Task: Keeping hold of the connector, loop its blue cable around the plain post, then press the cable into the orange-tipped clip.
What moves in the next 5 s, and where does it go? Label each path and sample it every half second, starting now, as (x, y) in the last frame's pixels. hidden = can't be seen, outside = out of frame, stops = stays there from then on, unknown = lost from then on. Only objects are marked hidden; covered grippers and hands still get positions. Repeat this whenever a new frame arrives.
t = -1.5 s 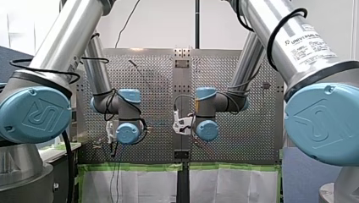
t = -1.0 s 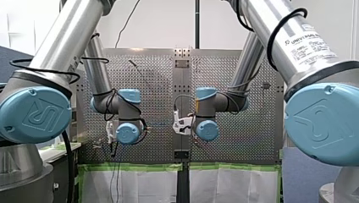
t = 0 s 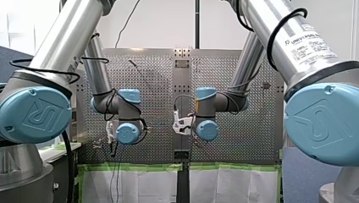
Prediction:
thin blue cable with connector: (128, 146) (128, 146) (128, 146) (128, 146) (127, 148) (126, 150) (126, 151) (127, 152) (126, 148) (123, 138) (120, 126)
robot's left gripper: (141, 124) (141, 124) (141, 124) (141, 124) (141, 124) (139, 130) (139, 130) (139, 130) (138, 127) (133, 116) (129, 103)
robot's right gripper: (193, 120) (193, 120) (192, 120) (193, 120) (192, 120) (192, 120) (192, 120) (193, 141) (194, 152) (189, 136) (186, 111)

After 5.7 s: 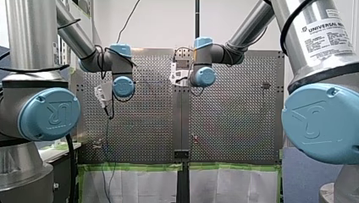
thin blue cable with connector: (118, 113) (117, 106) (116, 99) (111, 94) (108, 91) (108, 92) (108, 93) (109, 96) (110, 100) (112, 105) (114, 109)
robot's left gripper: (125, 86) (124, 69) (121, 57) (116, 47) (111, 43) (111, 38) (113, 48) (115, 58) (118, 68) (119, 71) (120, 74)
robot's right gripper: (185, 81) (184, 63) (184, 51) (181, 47) (179, 47) (178, 51) (178, 54) (178, 58) (178, 65) (178, 78) (179, 86)

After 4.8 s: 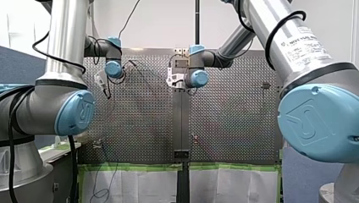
thin blue cable with connector: (113, 108) (115, 111) (117, 114) (119, 114) (120, 114) (122, 115) (125, 115) (129, 115) (131, 115) stops
robot's right gripper: (178, 84) (179, 89) (180, 98) (181, 115) (182, 125) (184, 142) (194, 159) (206, 177) (209, 177) (210, 166) (212, 156)

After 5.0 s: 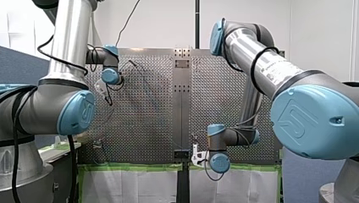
robot's left gripper: (119, 80) (119, 80) (118, 80) (118, 81) (118, 82) (118, 83) (115, 81) (113, 81) (115, 81) (115, 77) (117, 67)
robot's right gripper: (212, 156) (214, 157) (213, 152) (217, 148) (213, 149) stops

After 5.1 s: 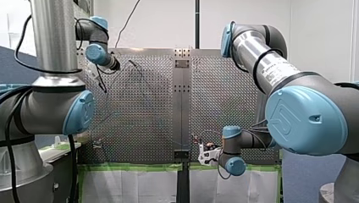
robot's left gripper: (116, 65) (110, 48) (122, 47) (127, 44) (126, 39) (128, 48) (126, 51) (122, 50) (123, 50) (125, 48) (139, 43)

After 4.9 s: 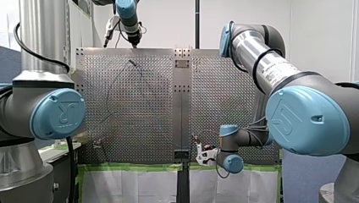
robot's left gripper: (136, 43) (147, 48) (147, 63) (146, 74) (146, 74) (148, 72) (144, 75) (144, 81) (145, 98) (147, 101) (151, 115)

